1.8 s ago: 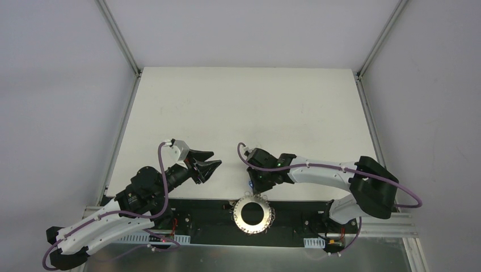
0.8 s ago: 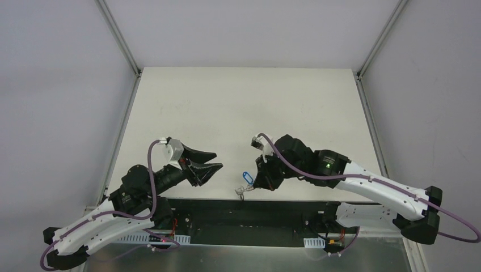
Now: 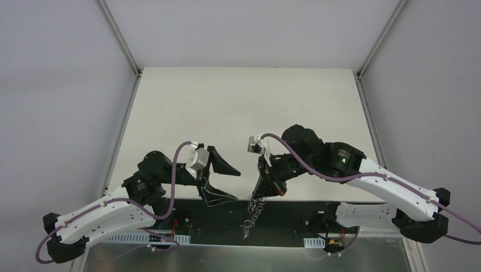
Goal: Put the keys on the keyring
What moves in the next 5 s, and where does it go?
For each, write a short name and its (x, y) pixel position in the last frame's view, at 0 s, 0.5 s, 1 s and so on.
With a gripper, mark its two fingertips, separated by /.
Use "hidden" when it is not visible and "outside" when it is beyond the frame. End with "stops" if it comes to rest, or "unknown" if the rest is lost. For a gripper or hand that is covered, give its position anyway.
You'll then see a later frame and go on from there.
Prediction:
large metal keyring disc: (256, 209) (256, 207) (252, 204) (252, 207) (254, 204) (253, 199) (254, 196) (245, 212) (238, 221) stops
key with black tag: (247, 231) (242, 222) (242, 221) (238, 221) (244, 223) (245, 220) (246, 221) (261, 221) (265, 224) stops
robot's left gripper: (241, 174)/(238, 197) (247, 176)/(242, 200) (248, 183)/(245, 198) (248, 191)/(248, 192) (244, 188)/(244, 189) (246, 187)/(246, 187) (246, 186)/(246, 186) (248, 186)/(248, 187) (243, 179)/(243, 180) (227, 158)/(232, 166) (219, 156)/(233, 171)
robot's right gripper: (253, 196)/(253, 196) (251, 197)/(251, 197) (249, 193)/(249, 193) (249, 192)/(249, 192) (252, 185)/(252, 185) (253, 180)/(253, 180) (251, 173)/(251, 173) (247, 168)/(247, 168) (249, 165)/(249, 164) (251, 191)/(259, 183) (248, 209)/(258, 204)

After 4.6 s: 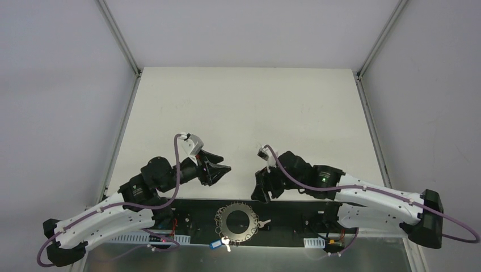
large metal keyring disc: (237, 222) (237, 222) (237, 222) (234, 222) (230, 222) (238, 207) (241, 170) (248, 125) (249, 131) (253, 135) (254, 140)
key with blue tag: (220, 243) (220, 243) (220, 243) (220, 245) (219, 245) (221, 226) (228, 182) (234, 138) (233, 141) (233, 143) (228, 143)
key with black tag: (265, 225) (265, 225) (265, 225) (262, 227) (256, 231) (254, 226) (250, 193) (250, 152) (251, 152) (255, 160) (257, 162)
robot's left gripper: (224, 158)/(231, 166) (219, 156)/(233, 171) (218, 157)/(232, 172) (219, 157)/(233, 172) (219, 158)/(234, 172) (215, 156)/(229, 171) (207, 152)/(220, 168) (207, 152)/(220, 169) (209, 153)/(224, 168) (213, 152)/(229, 165) (205, 144)/(226, 153)
robot's right gripper: (252, 197)/(260, 189) (247, 209)/(256, 205) (241, 207)/(251, 202) (239, 212)/(247, 206) (239, 207)/(239, 207) (246, 194)/(246, 194) (253, 165)/(253, 165) (261, 116)/(262, 116) (259, 121)/(259, 121) (263, 125)/(267, 126) (264, 120)/(283, 126)

